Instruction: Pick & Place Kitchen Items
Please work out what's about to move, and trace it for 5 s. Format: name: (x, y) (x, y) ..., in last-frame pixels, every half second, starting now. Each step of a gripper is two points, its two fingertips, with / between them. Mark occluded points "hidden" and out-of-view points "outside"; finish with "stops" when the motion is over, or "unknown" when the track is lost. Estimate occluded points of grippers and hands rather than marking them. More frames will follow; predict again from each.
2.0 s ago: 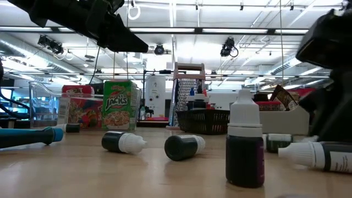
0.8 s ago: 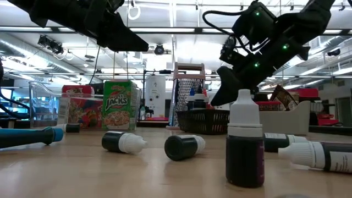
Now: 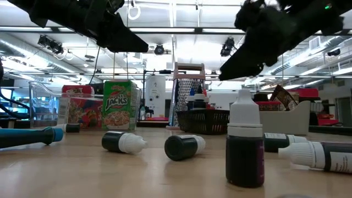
dark green dropper bottle with white label: (282, 143) (282, 143) (282, 143) (282, 143) (268, 132) (236, 105) (217, 90) hidden hidden hidden hidden
robot's left gripper: (146, 53)/(146, 50) (146, 54)/(147, 51) (147, 59)/(147, 56) (147, 58)/(147, 56) (147, 59)/(147, 55) (147, 58)/(147, 55) (147, 57)/(147, 53) (141, 67)/(140, 62) (110, 65)/(108, 61) (70, 116)/(67, 122) (67, 116)/(67, 125)
robot's right gripper: (220, 73)/(219, 79) (274, 80)/(259, 93) (285, 125)/(273, 132) (275, 148)/(268, 148) (261, 152)/(257, 149) (223, 100)/(224, 99) (210, 102)/(212, 101) (205, 105)/(212, 103) (202, 75)/(209, 75) (200, 70)/(207, 71) (200, 70)/(207, 71)

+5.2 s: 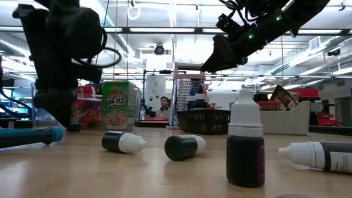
small dark dropper bottle with white cap: (68, 128) (72, 128) (77, 128) (81, 128) (84, 128) (106, 116) (158, 87) (195, 45) (202, 72) (209, 100) hidden
clear plastic bin: (86, 107) (88, 108) (91, 108) (94, 109) stops
red Froot Loops cereal box: (81, 109) (83, 109) (85, 110) (87, 110) stops
robot's left gripper: (65, 119)/(65, 128) (60, 125)/(54, 134) (80, 119)/(70, 130) (90, 126)/(76, 134) (85, 131)/(76, 135) (88, 130)/(83, 133) (158, 93)/(157, 94) (196, 49)/(197, 48) (206, 75)/(209, 76) (205, 104)/(209, 106) (193, 68)/(197, 70)
robot's right gripper: (200, 70)/(207, 71) (200, 69)/(207, 70) (200, 69)/(207, 70) (200, 69)/(207, 70) (200, 69)/(207, 70) (200, 69)/(207, 70) (205, 75)/(211, 74) (232, 55)/(235, 56) (229, 42)/(233, 45) (230, 43)/(233, 47) (228, 47)/(230, 51)

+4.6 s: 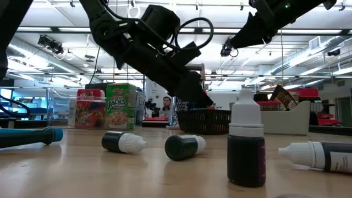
dropper bottle with purple label: (246, 141) (246, 141) (247, 141) (247, 141) (247, 141) (247, 141) (238, 138) (216, 115) (201, 62) (221, 81) (219, 104)
robot's left gripper: (205, 104)/(210, 106) (186, 52)/(190, 53) (142, 21)/(140, 16) (131, 43)/(129, 40) (133, 35)/(130, 28) (131, 28)/(126, 17) stops
robot's right gripper: (230, 43)/(233, 47) (227, 49)/(229, 53) (231, 25)/(225, 36) outside/(235, 7) outside outside/(195, 36) (268, 126)/(201, 140) (207, 117)/(194, 122) (173, 49)/(171, 55) (218, 75)/(222, 74) (214, 105)/(217, 105)

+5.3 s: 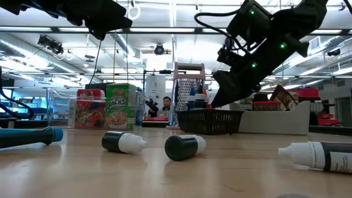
dark violet dropper bottle with white label: (327, 157) (327, 157) (327, 157) (327, 157) (327, 157) (297, 126) (267, 95) (238, 76) (219, 92) (214, 95) (212, 97)
robot's left gripper: (131, 27)/(125, 17) (131, 27)/(125, 17) (132, 21)/(126, 11) outside outside outside outside outside (135, 7)/outside (135, 11)/outside (134, 12)/outside
robot's right gripper: (211, 106)/(218, 105) (215, 67)/(218, 71) (261, 38)/(252, 49) (318, 55)/(287, 82) (309, 149)/(287, 146) (309, 174)/(288, 164) (270, 149)/(266, 145) (233, 74)/(237, 72) (214, 96)/(218, 96) (210, 95)/(214, 95) (209, 95)/(214, 94)

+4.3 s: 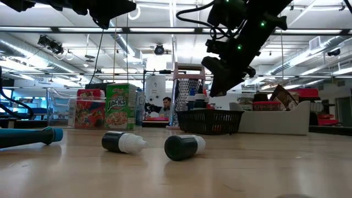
dark green dropper bottle with white cap: (184, 147) (184, 147) (184, 147) (184, 147) (184, 147) (184, 147) (184, 147) (184, 147) (188, 141) (197, 125) (206, 110)
robot's left gripper: (135, 10)/outside (135, 11)/outside (134, 12)/outside (124, 18)/(113, 1) (125, 20)/(115, 3) stops
robot's right gripper: (211, 96)/(215, 95) (209, 95)/(214, 95) (207, 94)/(213, 94) (205, 93)/(209, 93) (211, 42)/(200, 52) (198, 25)/(182, 36) (189, 97)/(162, 109) (184, 127)/(158, 133) (194, 161)/(168, 156) (188, 154)/(175, 153) (218, 105)/(213, 103)

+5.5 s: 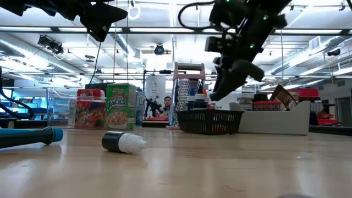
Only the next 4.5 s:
dark green dropper bottle with white cap: (216, 96) (212, 99) (208, 101) hidden hidden hidden hidden hidden hidden hidden
orange-red dropper bottle: hidden hidden hidden hidden hidden (2, 130) (4, 130) (50, 114) (126, 87) (186, 66)
robot's left gripper: (126, 19)/(116, 3) (126, 19)/(116, 3) (124, 30)/(114, 16) (118, 60)/(109, 50) (62, 89)/(48, 82) outside outside (57, 138)/(51, 139) (156, 81)/(156, 78) (200, 73)/(202, 72)
robot's right gripper: (214, 99)/(212, 97) (212, 109)/(209, 106) (201, 100)/(200, 98) (190, 79)/(189, 80) (189, 73)/(187, 74) (189, 73)/(187, 74) (189, 73)/(187, 74) (189, 73)/(187, 74) (227, 90)/(223, 90) (241, 75)/(241, 73)

